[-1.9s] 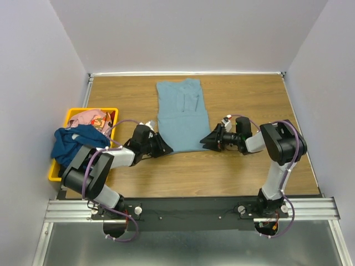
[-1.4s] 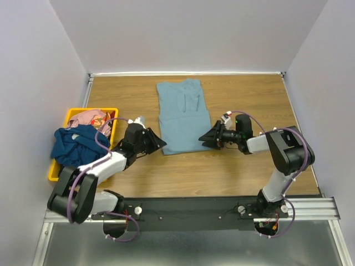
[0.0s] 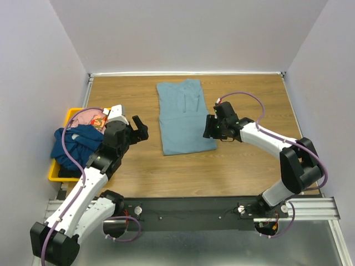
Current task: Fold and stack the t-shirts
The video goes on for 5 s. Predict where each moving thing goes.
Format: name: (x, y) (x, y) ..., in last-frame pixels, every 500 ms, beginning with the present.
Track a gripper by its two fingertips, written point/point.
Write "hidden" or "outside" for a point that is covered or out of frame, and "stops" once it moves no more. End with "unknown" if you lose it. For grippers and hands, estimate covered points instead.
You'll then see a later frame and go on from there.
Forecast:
grey-blue t-shirt: (184, 117) (184, 117) (184, 117) (184, 117) (184, 117) (184, 118) (184, 121) (185, 125) (184, 164) (181, 160) (175, 143)
robot's left gripper: (129, 130)/(146, 127) (134, 134)/(151, 131) (143, 140)/(158, 139) (155, 153)/(167, 153) (157, 149)/(166, 148) (158, 152)/(166, 152) (165, 152)/(165, 152) (165, 155)/(165, 155) (172, 209)/(172, 209) (165, 172)/(165, 172) (151, 140)/(151, 140)
robot's right gripper: (204, 135)/(214, 136) (211, 146)/(218, 146) (212, 147)/(215, 147) (210, 147)/(210, 147) (209, 148)/(209, 148) (209, 148)/(209, 148) (209, 148)/(209, 148) (210, 151)/(210, 151) (219, 188)/(219, 188) (211, 157)/(211, 157) (194, 117)/(194, 117)

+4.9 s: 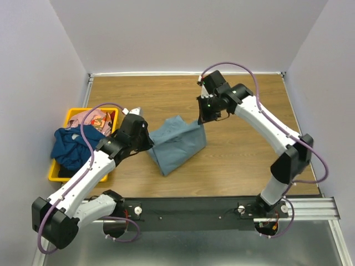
grey-blue t-shirt: (176, 144) (172, 142) (171, 141) (171, 139) (171, 139) (172, 136) (175, 130) stops
robot's left gripper: (153, 143)/(153, 143) (144, 143)/(144, 143) (142, 142)/(142, 142) (137, 130)/(146, 126) (145, 133)/(148, 132) (148, 119)/(148, 119) (149, 112)/(154, 108) (158, 150)/(161, 148) (149, 138)/(153, 135) (140, 129)/(146, 126) (150, 117)/(154, 115)
robot's right gripper: (199, 123)/(199, 123) (183, 116)/(183, 116) (180, 119)/(182, 119) (188, 115)/(195, 115) (167, 115)/(172, 115) (174, 113)/(177, 116) (184, 108)/(187, 111) (192, 135)/(195, 139) (186, 129)/(188, 133) (164, 141)/(168, 145) (176, 107)/(179, 112)

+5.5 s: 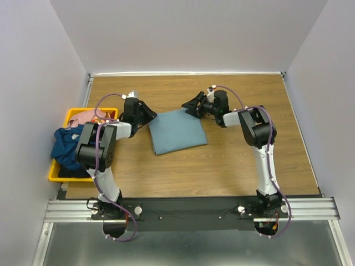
grey-blue t-shirt: (177, 130) (178, 129) (178, 129) (178, 129) (178, 129) (170, 123) (158, 113) (143, 103) (126, 98) (114, 96) (111, 96)
robot's left gripper: (154, 115)/(156, 113) (151, 112)/(155, 110) (127, 96)/(140, 93) (129, 128)/(143, 125) (148, 141)/(159, 139) (158, 138)/(158, 138) (143, 112)/(143, 112) (120, 94)/(120, 94) (102, 92)/(102, 92) (88, 95)/(88, 95) (83, 98)/(91, 93)
robot's right gripper: (183, 106)/(186, 111) (190, 103)/(194, 108) (204, 107)/(212, 109) (207, 129)/(216, 131) (210, 132)/(220, 133) stops

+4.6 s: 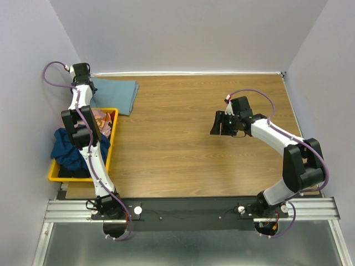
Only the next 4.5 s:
robot's left gripper: (87, 95)/(87, 95) (83, 95)/(94, 89) (124, 91)/(135, 90) (129, 100)/(136, 100) (130, 98)/(130, 98) (124, 98)/(124, 98) (125, 98)/(134, 97) (144, 95)/(156, 94) (84, 128)/(100, 122) (83, 133)/(98, 125)
robot's right gripper: (211, 133)/(221, 134) (211, 133)/(221, 134) (211, 134)/(221, 135) (211, 135)/(221, 136) (211, 135)/(221, 136) (211, 135)/(221, 136) (213, 131)/(223, 132) (233, 113)/(249, 115) (274, 116)/(295, 124) (273, 119)/(293, 127)

